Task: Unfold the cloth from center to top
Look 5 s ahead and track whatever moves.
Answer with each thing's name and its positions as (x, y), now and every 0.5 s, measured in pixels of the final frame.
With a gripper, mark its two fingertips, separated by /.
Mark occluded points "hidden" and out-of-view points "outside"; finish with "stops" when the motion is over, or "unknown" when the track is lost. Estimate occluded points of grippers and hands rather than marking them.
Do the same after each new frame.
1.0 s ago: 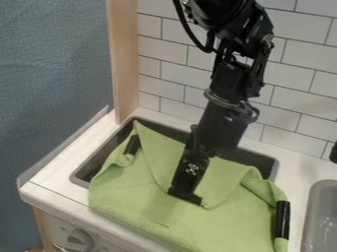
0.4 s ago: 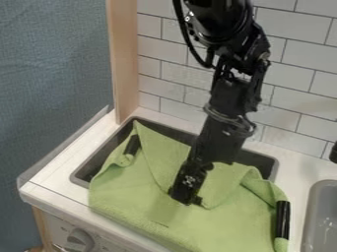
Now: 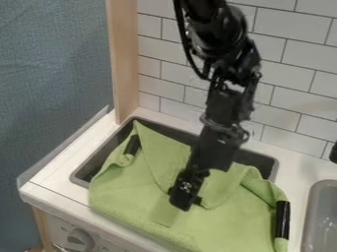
green cloth: (193, 195) (193, 195) (193, 195) (192, 195) (192, 197) (192, 197) (192, 195) (196, 186) (197, 184) (197, 187) (197, 187)
black robot gripper: (179, 208)/(193, 184) (179, 208)/(194, 185) (182, 203)/(192, 188) (184, 200)/(189, 192) (182, 202)/(185, 197) (188, 187)/(191, 182) (203, 157)/(205, 153) (222, 131)/(225, 128) (225, 132)/(228, 128) (219, 143)/(223, 138) (216, 149)/(224, 138)

